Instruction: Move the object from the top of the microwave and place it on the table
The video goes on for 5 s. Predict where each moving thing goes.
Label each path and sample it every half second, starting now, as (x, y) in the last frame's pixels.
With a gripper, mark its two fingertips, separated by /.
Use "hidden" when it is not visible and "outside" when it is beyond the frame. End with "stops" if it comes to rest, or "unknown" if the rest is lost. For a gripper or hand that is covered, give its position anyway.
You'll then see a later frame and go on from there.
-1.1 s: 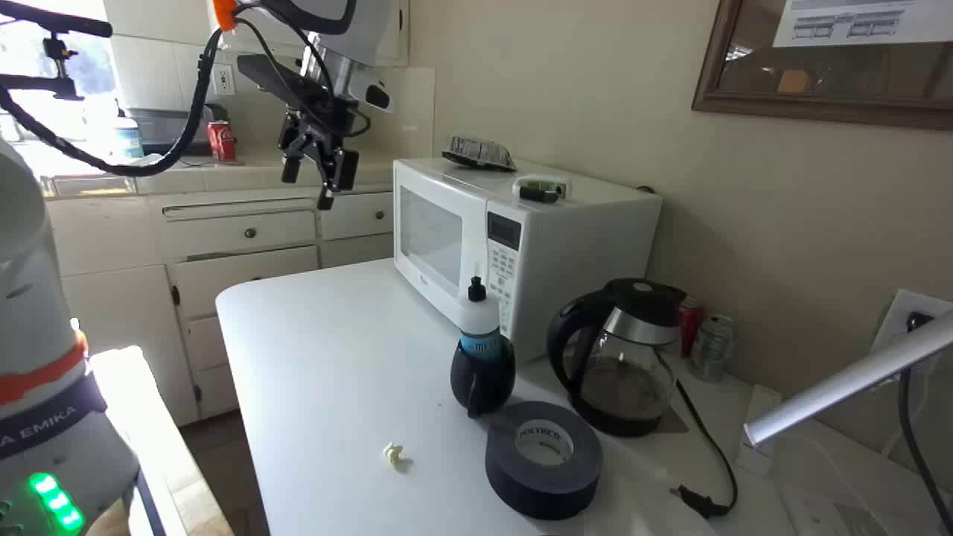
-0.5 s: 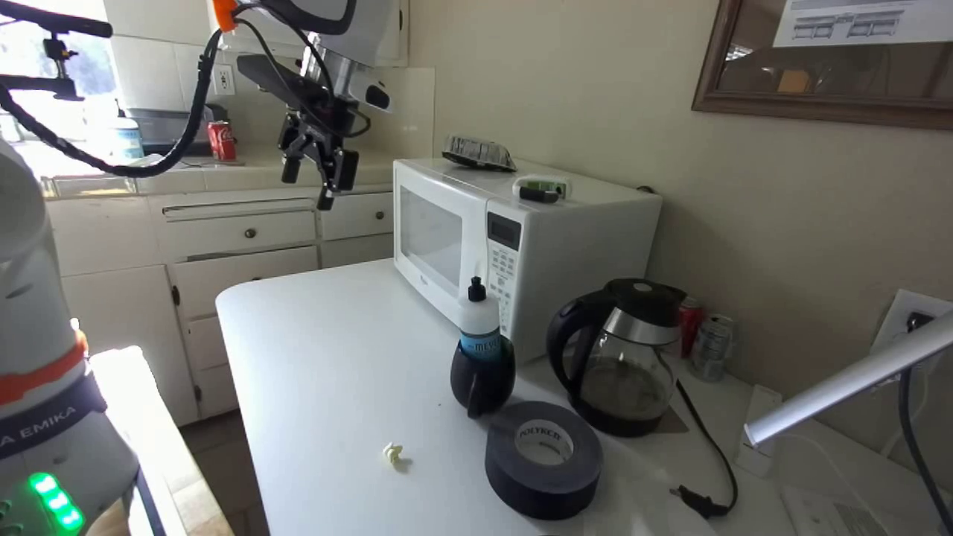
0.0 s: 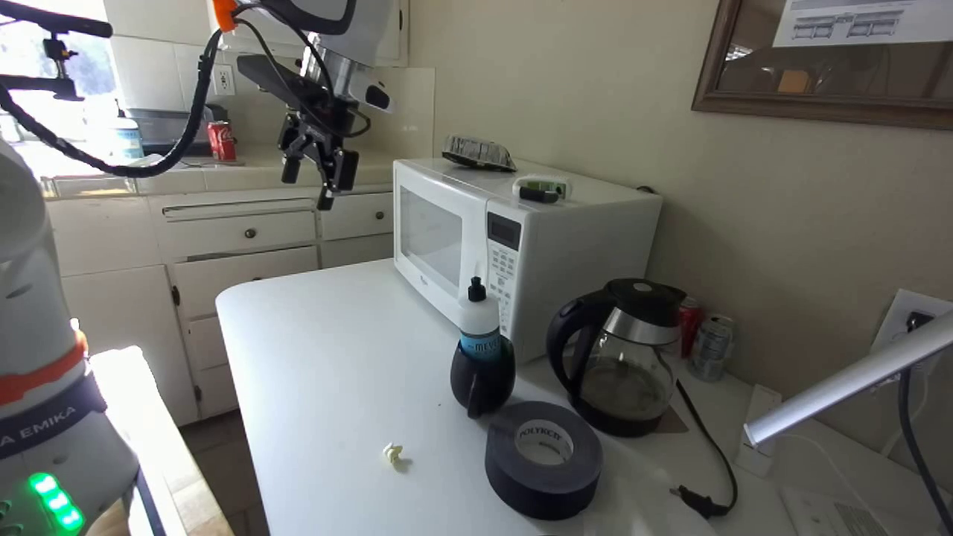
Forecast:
snack bag: (478, 153) (478, 153) (478, 153) (478, 153) (478, 153) (478, 153) (478, 153) (478, 153) (475, 151) (473, 148) (451, 136)
gripper: (324, 210)/(290, 185) (324, 210)/(290, 185) (328, 207)/(295, 182) (376, 163)/(345, 142) (422, 137)/(389, 128) (464, 113)/(430, 121) (469, 124)/(438, 134) (473, 135)/(444, 143) (473, 146)/(457, 150) (466, 146)/(466, 146) (456, 123)/(455, 123)

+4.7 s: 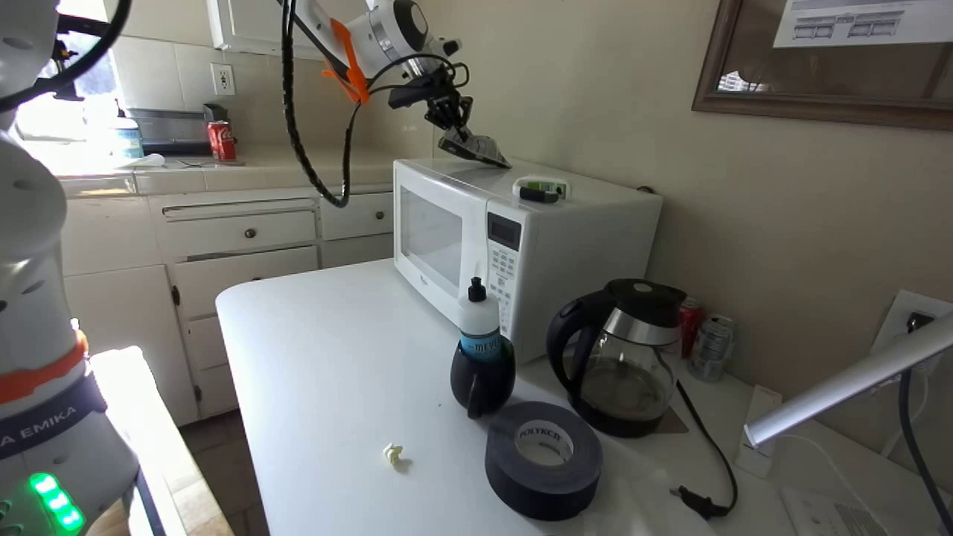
snack bag: (472, 147) (440, 131) (363, 134) (308, 154) (271, 185) (233, 215) (246, 234) (247, 262) (248, 268) (256, 270) (267, 277)
gripper: (466, 139)/(466, 139) (445, 117)/(444, 117) (379, 105)/(379, 105) (300, 154)/(300, 154) (257, 191)/(256, 191) (246, 205)/(246, 205) (260, 217)/(260, 217) (261, 255)/(261, 255) (263, 258)/(263, 258) (270, 261)/(270, 260) (283, 268)/(276, 257)

